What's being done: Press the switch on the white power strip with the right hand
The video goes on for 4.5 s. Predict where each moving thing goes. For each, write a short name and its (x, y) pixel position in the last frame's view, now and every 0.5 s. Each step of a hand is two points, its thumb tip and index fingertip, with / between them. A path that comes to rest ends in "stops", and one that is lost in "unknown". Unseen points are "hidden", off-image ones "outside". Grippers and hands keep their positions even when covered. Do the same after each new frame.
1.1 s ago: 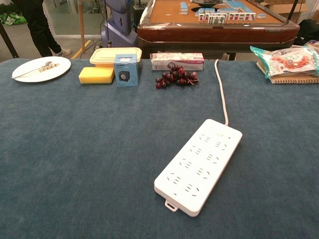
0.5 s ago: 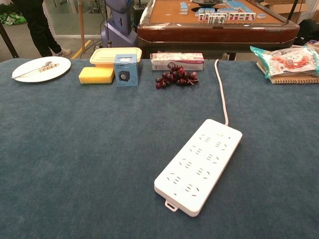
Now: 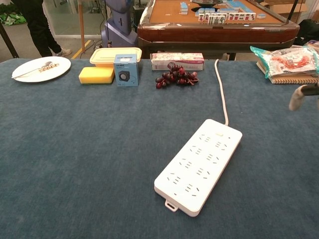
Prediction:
right robot hand: (318, 101)/(292, 108) (260, 123)/(241, 131) (243, 123)/(226, 131) (239, 121)/(223, 129) (237, 122)/(221, 130) (236, 125)/(220, 133) (237, 126)/(221, 134) (233, 110)/(213, 118) (301, 115)/(278, 86) outside

